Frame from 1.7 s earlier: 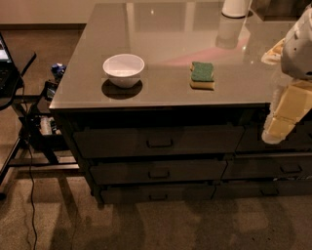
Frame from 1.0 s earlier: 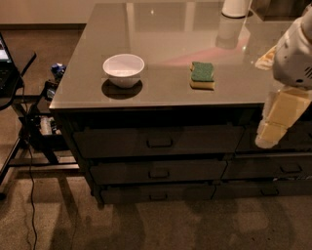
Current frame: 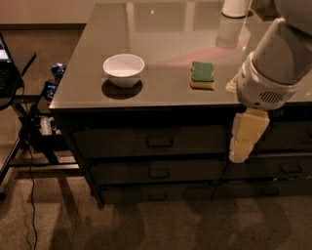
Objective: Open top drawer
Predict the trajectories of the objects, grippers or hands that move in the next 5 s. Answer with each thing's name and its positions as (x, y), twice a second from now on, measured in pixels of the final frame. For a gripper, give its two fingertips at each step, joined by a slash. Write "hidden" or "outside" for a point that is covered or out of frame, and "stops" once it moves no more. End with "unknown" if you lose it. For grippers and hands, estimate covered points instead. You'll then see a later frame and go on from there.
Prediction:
robot gripper with yellow fingers: (228, 88)/(237, 159) (198, 111)/(206, 178) (188, 119)/(195, 184) (174, 131)/(178, 191) (166, 137)/(169, 193) (162, 139)/(163, 192) (159, 141)/(160, 191) (158, 142)/(158, 190) (158, 143)/(158, 189) (158, 144)/(158, 190) (157, 146)/(158, 192)

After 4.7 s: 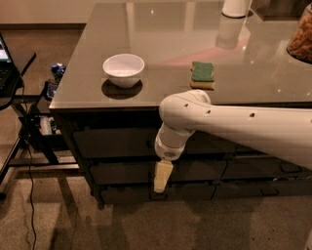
dark gray drawer with metal handle: (159, 141) (159, 142) (159, 143) (159, 147) (160, 157) stops
robot gripper with yellow fingers: (158, 144)/(158, 190) (157, 147)/(158, 193) (156, 149)/(158, 196) (156, 155)/(162, 204) (158, 168)/(173, 223) (159, 170)/(174, 226) (162, 178)/(178, 236) (162, 174)/(178, 233) (160, 173)/(175, 229) (158, 173)/(172, 226) (156, 176)/(171, 229)

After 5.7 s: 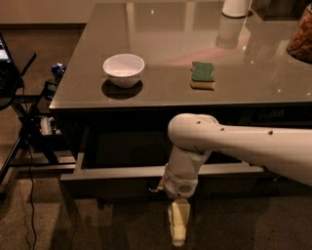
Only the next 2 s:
dark gray drawer with metal handle: (161, 163) (162, 165) (162, 168) stops
robot gripper with yellow fingers: (159, 188)/(178, 243) (163, 192)/(184, 246) (168, 196)/(190, 248) (171, 199)/(194, 248) (171, 199)/(193, 248)

